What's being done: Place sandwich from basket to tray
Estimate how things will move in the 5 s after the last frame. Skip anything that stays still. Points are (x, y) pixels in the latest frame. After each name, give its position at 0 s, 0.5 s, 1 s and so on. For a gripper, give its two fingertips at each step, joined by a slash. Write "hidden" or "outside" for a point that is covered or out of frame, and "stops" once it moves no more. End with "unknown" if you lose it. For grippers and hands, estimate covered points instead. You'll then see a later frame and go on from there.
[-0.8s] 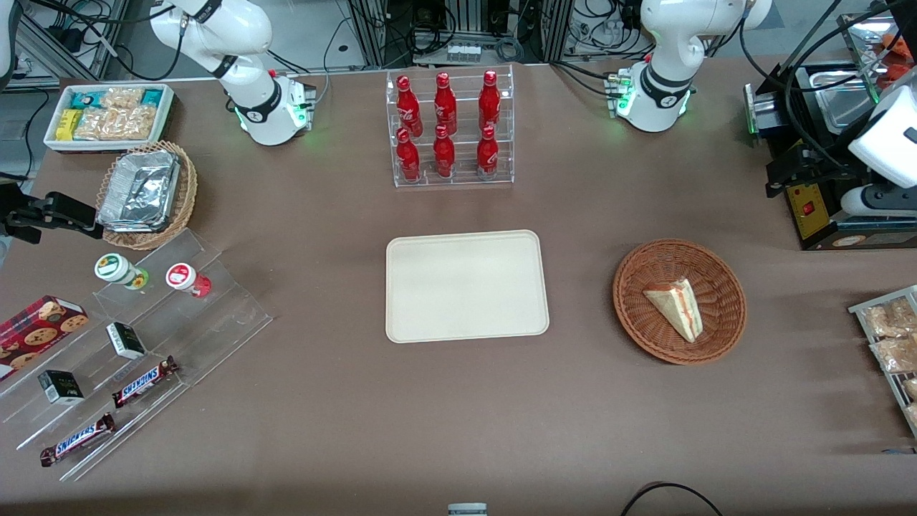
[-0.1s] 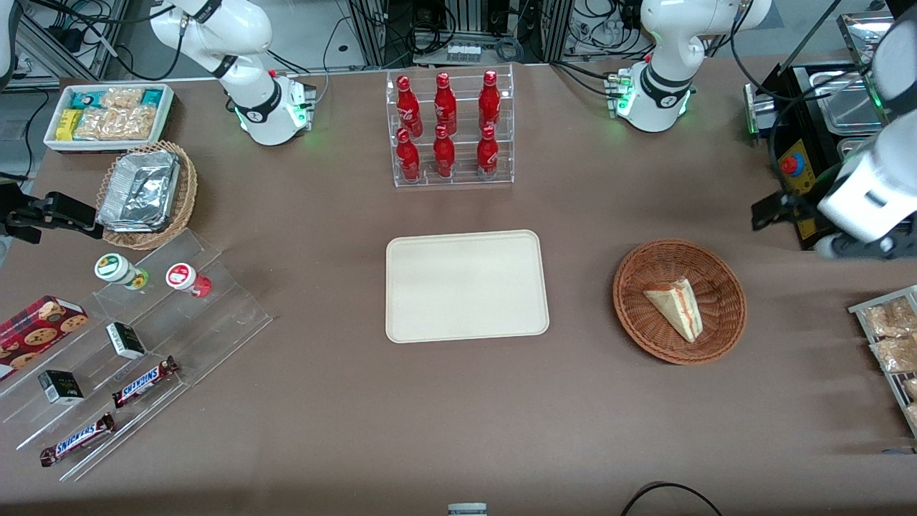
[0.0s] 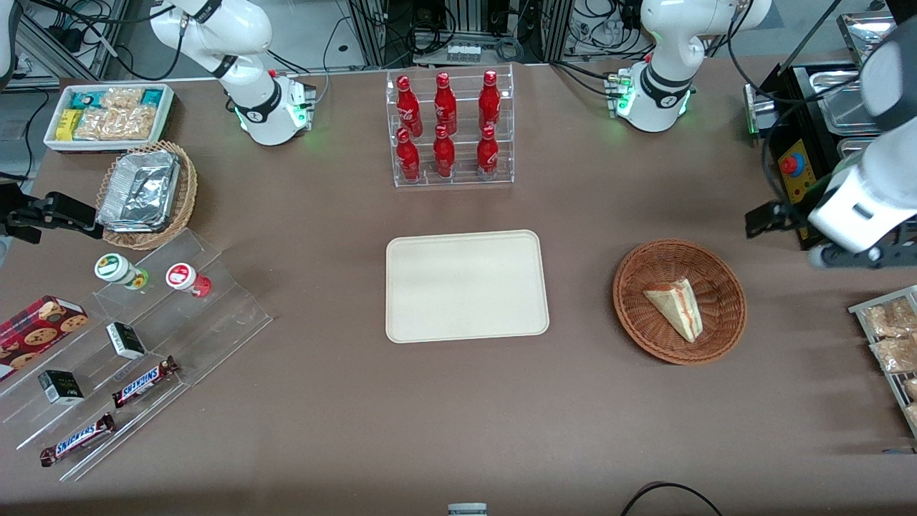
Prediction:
triangular sandwich: (676, 307) (676, 307) (676, 307) (676, 307) (676, 307) (680, 307) (687, 301) (643, 296) (557, 288) (486, 283) (461, 284)
gripper: (751, 232)/(806, 231) (713, 283)/(759, 273) (681, 304)/(718, 287) (666, 302)/(700, 284) (662, 303)/(693, 286) (671, 301)/(683, 294) (691, 286)/(698, 283) (640, 274)/(648, 271) (536, 253)/(544, 252) (480, 259)/(487, 259) (457, 265)/(463, 265)

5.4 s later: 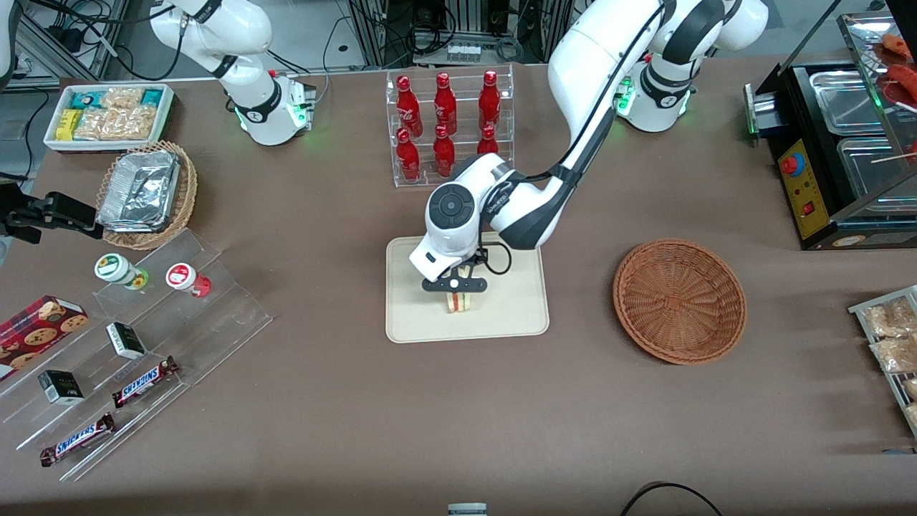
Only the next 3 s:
gripper: (453, 266)/(460, 266) (449, 262)/(455, 262) (447, 263)/(473, 264) (485, 256)/(531, 250) (600, 235)/(655, 223) (711, 203)/(771, 194) (750, 169)/(811, 164)

